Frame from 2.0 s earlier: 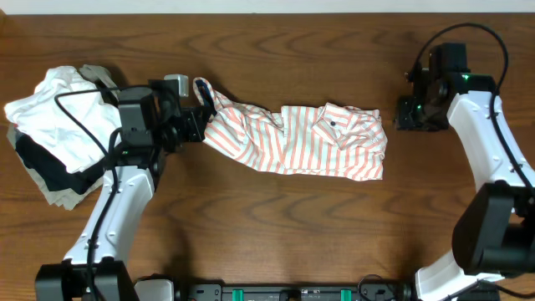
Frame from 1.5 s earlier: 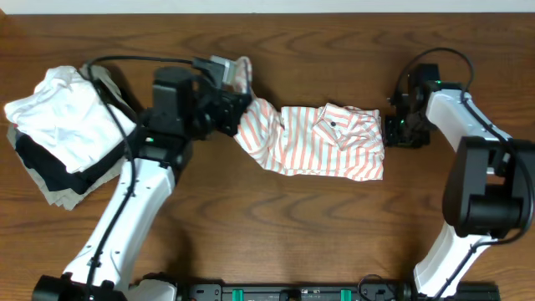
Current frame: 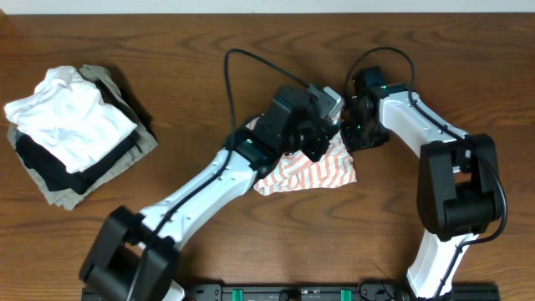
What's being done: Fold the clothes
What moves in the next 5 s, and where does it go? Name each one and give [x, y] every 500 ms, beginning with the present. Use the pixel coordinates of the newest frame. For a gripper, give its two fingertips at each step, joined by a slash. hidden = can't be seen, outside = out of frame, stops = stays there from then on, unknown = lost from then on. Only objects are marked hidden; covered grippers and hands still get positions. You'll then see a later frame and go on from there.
pink and white striped shirt: [301, 153] [299, 153] [296, 154] [296, 154] [296, 154] [296, 154] [296, 155] [298, 157] [301, 156] [304, 153] [324, 149]
robot's left gripper: [339, 127]/[340, 128] [344, 137]/[345, 138] [341, 141]/[351, 150] [316, 141]/[328, 150] [254, 101]/[268, 105] [267, 112]/[280, 117] [276, 121]/[288, 126] [275, 125]/[289, 130] [280, 143]/[288, 143] [283, 150]/[288, 150] [286, 155]/[293, 154]
robot's right gripper: [344, 148]/[358, 145] [341, 149]/[356, 146] [367, 110]/[387, 109] [343, 104]/[359, 102] [311, 125]/[317, 124] [298, 154]/[302, 152] [297, 178]/[303, 179] [302, 176]/[308, 178] [303, 172]/[311, 174] [315, 160]/[331, 156] [334, 155]/[354, 146]

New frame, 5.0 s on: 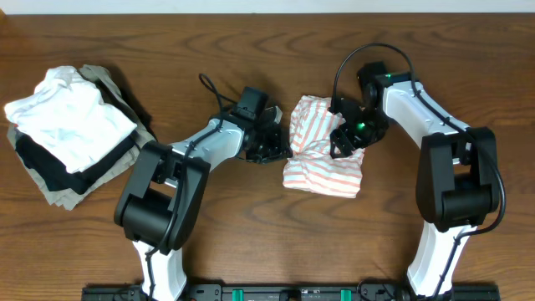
pink and white striped shirt: [324, 149] [333, 147] [333, 147] [338, 150] [343, 149] [301, 114] [254, 90] [201, 56] [149, 31] [110, 23] [82, 29]
robot's left gripper: [286, 155]/[293, 154] [274, 119]/[302, 122] [286, 132]/[311, 135] [317, 145]/[336, 151] [325, 151]/[326, 151] [270, 109]/[271, 109] [231, 96]/[232, 96] [176, 53]/[177, 52] [121, 34]/[122, 34] [68, 12]/[69, 12] [36, 15]/[37, 14]
robot's right gripper: [334, 155]/[354, 146] [347, 138]/[372, 122] [352, 128]/[379, 111] [352, 129]/[379, 111] [352, 130]/[380, 113] [352, 130]/[380, 113] [352, 131]/[381, 115] [352, 131]/[381, 115] stops

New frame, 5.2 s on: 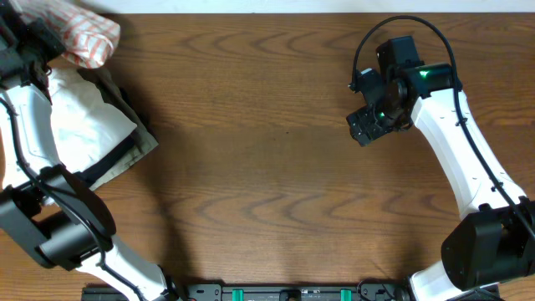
pink and white striped shirt: [71, 32] [71, 62] [69, 90] [65, 118] [63, 133] [63, 131] [65, 127] [64, 128] stops
robot's left gripper: [45, 30]/[45, 29] [30, 49]/[31, 49] [44, 101]/[45, 101] [25, 159]/[52, 124] [32, 114]/[33, 112] [67, 101]/[67, 101] [85, 96]/[89, 93] [74, 80]/[107, 69] [143, 75]/[185, 81] [131, 125]/[182, 135] [136, 165]/[187, 175]
robot's right gripper: [352, 134]/[383, 119] [352, 136]/[383, 121] [354, 142]/[385, 127] [354, 143]/[385, 128] [354, 142]/[385, 127] [354, 142]/[385, 126] [354, 142]/[385, 127] [353, 108]/[392, 96] [388, 73]/[430, 72] [429, 102]/[480, 106] [421, 191]/[472, 200]

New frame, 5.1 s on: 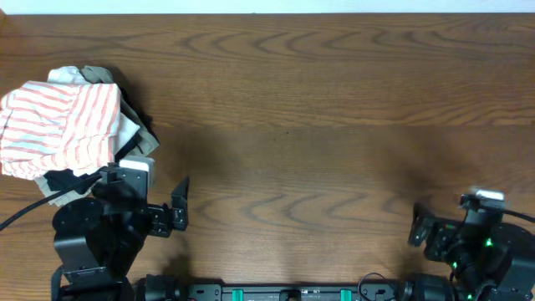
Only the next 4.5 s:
robot's left gripper: [138, 169]/[188, 179] [139, 173]/[189, 182] [139, 173]/[189, 182] [140, 173]/[189, 182] [140, 173]/[189, 182] [141, 185]/[191, 194] [150, 174]/[195, 178] [138, 171]/[184, 169] [145, 170]/[190, 170] [145, 170]/[190, 170]
robot's right gripper: [416, 203]/[467, 212] [420, 199]/[472, 207] [408, 164]/[462, 161] [397, 168]/[445, 164] stops

